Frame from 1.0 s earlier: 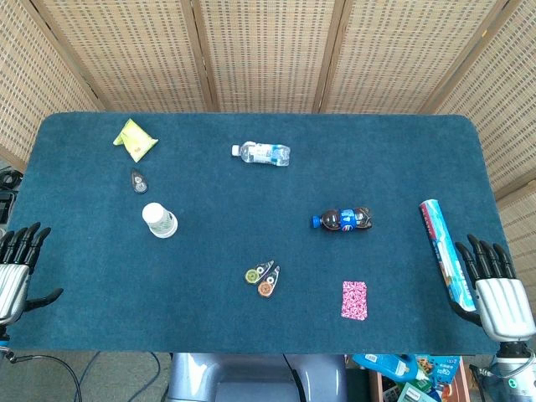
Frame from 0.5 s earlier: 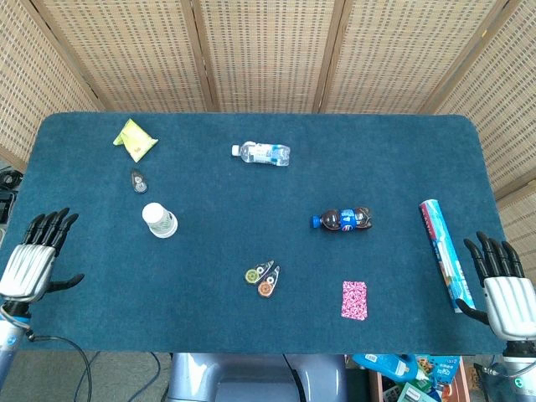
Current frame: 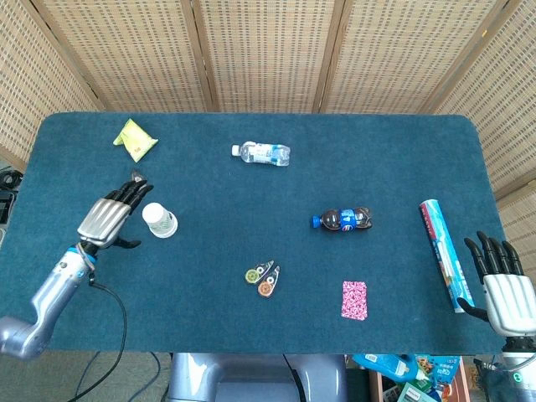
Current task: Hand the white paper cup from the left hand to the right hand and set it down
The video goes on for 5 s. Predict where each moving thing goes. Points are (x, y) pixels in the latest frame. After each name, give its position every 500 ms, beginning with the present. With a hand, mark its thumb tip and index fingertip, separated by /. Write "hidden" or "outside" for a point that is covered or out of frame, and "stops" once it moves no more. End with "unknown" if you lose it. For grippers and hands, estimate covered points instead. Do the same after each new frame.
white paper cup: (160, 220) (160, 220) (160, 220) (168, 218) (208, 218) (279, 230) (296, 227) stops
white paper cup with floral print: (162, 222) (162, 222) (162, 221) (170, 219) (212, 220) (283, 232) (301, 229) stops
left robot hand: (141, 243)/(153, 186) (155, 233)/(167, 197) (157, 228)/(164, 199) (164, 226)/(165, 200) (201, 225)/(198, 199) (269, 233)/(268, 207) (286, 229)/(287, 204) (290, 230)/(289, 205) (290, 232)/(288, 207) stops
right robot hand: (458, 298)/(465, 239) (461, 298)/(469, 238) (461, 297)/(470, 238) (456, 297)/(461, 238) (434, 284)/(429, 231) (395, 256)/(376, 215) (348, 254)/(325, 224) (324, 247)/(302, 222) (319, 242)/(300, 222) (317, 237)/(301, 224) (319, 238)/(303, 225)

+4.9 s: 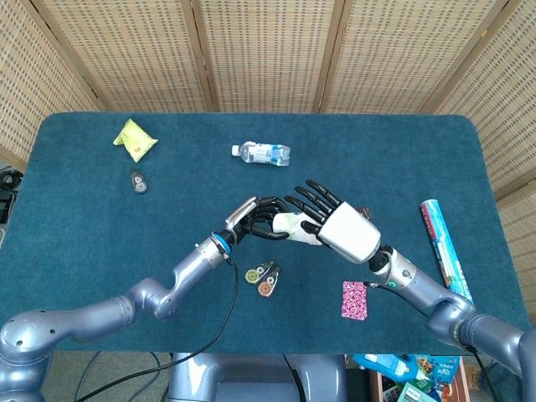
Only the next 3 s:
white paper cup: (296, 228) (290, 223) (271, 211) (208, 197) (149, 209) (163, 219) (161, 219)
white paper cup with floral print: (301, 229) (307, 227) (318, 228) (339, 232) (360, 240) (366, 274) (365, 276)
left robot hand: (289, 235)/(290, 212) (283, 230)/(282, 207) (264, 219)/(262, 197) (203, 204)/(201, 182) (143, 219)/(147, 193) (140, 226)/(148, 170) (116, 227)/(116, 167)
right robot hand: (317, 238)/(301, 225) (323, 237)/(309, 225) (338, 237)/(324, 224) (350, 246)/(337, 233) (338, 253)/(317, 240) (345, 243)/(318, 218) (377, 235)/(348, 199)

